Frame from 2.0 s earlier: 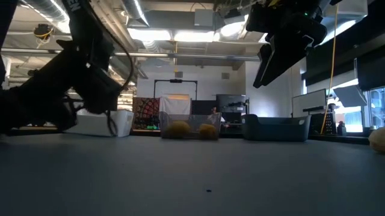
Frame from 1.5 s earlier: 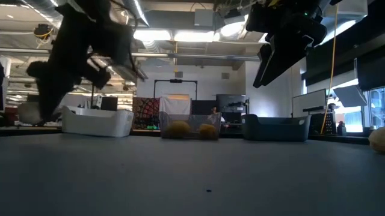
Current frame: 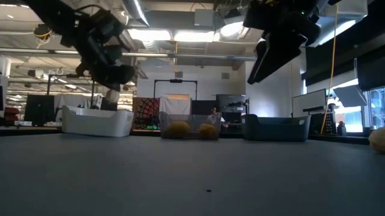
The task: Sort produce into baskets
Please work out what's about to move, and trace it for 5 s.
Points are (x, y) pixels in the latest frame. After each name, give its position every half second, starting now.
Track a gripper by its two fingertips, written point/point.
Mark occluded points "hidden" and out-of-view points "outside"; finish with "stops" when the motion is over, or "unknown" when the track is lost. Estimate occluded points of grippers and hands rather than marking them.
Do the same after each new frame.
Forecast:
small beige vegetable: (112, 95) (99, 109) (97, 111) hidden hidden hidden hidden hidden hidden hidden hidden
robot's left gripper: (116, 89)/(120, 90) (102, 104)/(106, 104) (101, 106)/(105, 107) (109, 101)/(117, 102) (136, 73)/(142, 71) (131, 69)/(132, 64) (99, 81)/(96, 73) outside outside outside outside

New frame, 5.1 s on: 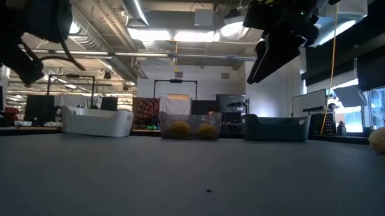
round green vegetable: hidden hidden hidden hidden (37, 96) (94, 70) (151, 44) (197, 23) (197, 22) (227, 29) (256, 57)
robot's left gripper: outside outside outside outside (51, 85)/(46, 83) (142, 58)/(142, 54) (186, 26)/(187, 20) (189, 21)/(191, 15) (189, 21)/(191, 14) (175, 44)/(177, 33) (173, 58)/(176, 47)
robot's right gripper: (256, 82)/(250, 84) (257, 83)/(251, 84) (260, 85)/(254, 86) (262, 85)/(255, 87) (264, 59)/(257, 66) (252, 46)/(247, 55) (223, 36)/(221, 49) (198, 20)/(199, 35) (197, 23)/(198, 32) (227, 33)/(228, 37) (261, 64)/(264, 64)

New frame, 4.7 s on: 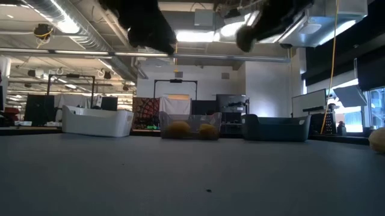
round green vegetable: (245, 38) (262, 70) (274, 99) (276, 114) hidden hidden hidden hidden hidden hidden hidden
robot's right gripper: (246, 42)/(248, 44) (267, 75)/(271, 74) (274, 101)/(278, 100) (274, 123)/(279, 122) (275, 132)/(280, 130) (273, 125)/(281, 123) (286, 100)/(293, 99) (306, 87)/(312, 88) (353, 97)/(360, 100) outside outside

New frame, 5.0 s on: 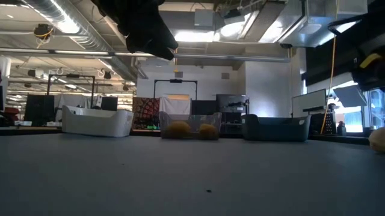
lumpy tan vegetable: (380, 140) (375, 140) (370, 139) (342, 98) (285, 52) (256, 36) (232, 21) (227, 15) (224, 15) (203, 61) (162, 77)
robot's left gripper: (173, 58)/(177, 48) (173, 58)/(176, 48) (174, 57)/(176, 48) (181, 48)/(183, 40) (197, 30)/(201, 14) (218, 35)/(226, 18) (225, 25)/(232, 7) (227, 16)/(231, 6) (224, 13)/(228, 4) (205, 54)/(209, 49) (165, 74)/(168, 71)
robot's right gripper: outside outside outside (364, 109)/(363, 109) (296, 68)/(296, 68) (256, 53)/(256, 53) (236, 34)/(236, 34) (231, 30)/(231, 30) (254, 33)/(253, 41) (308, 107)/(306, 106) (333, 140)/(331, 139)

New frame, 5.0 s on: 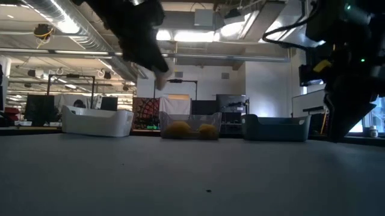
lumpy tan vegetable: (162, 77) (140, 84) (118, 92) (110, 102) (107, 112) hidden hidden hidden hidden hidden hidden
robot's left gripper: (165, 74)/(168, 71) (132, 83)/(137, 83) (117, 89)/(123, 91) (112, 102)/(119, 104) (104, 113)/(112, 117) (111, 107)/(121, 109) (119, 92)/(123, 88) (116, 91)/(116, 83) (71, 78)/(59, 58) (6, 72)/outside outside
robot's right gripper: (333, 140)/(331, 139) (335, 152)/(334, 150) (332, 152)/(332, 150) (325, 150)/(326, 148) (323, 149)/(323, 148) (318, 147)/(319, 147) (311, 144)/(312, 143) (309, 143)/(309, 142) (306, 142)/(306, 140) (304, 141)/(303, 138) (303, 140)/(302, 137)

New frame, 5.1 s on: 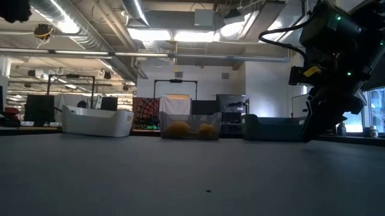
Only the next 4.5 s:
white garlic bulb: hidden hidden hidden hidden hidden hidden (12, 100) (72, 85) (97, 86) (113, 77)
robot's left gripper: outside outside outside outside outside outside outside (62, 68)/(62, 67) (88, 74)/(88, 73) (113, 67)/(113, 67)

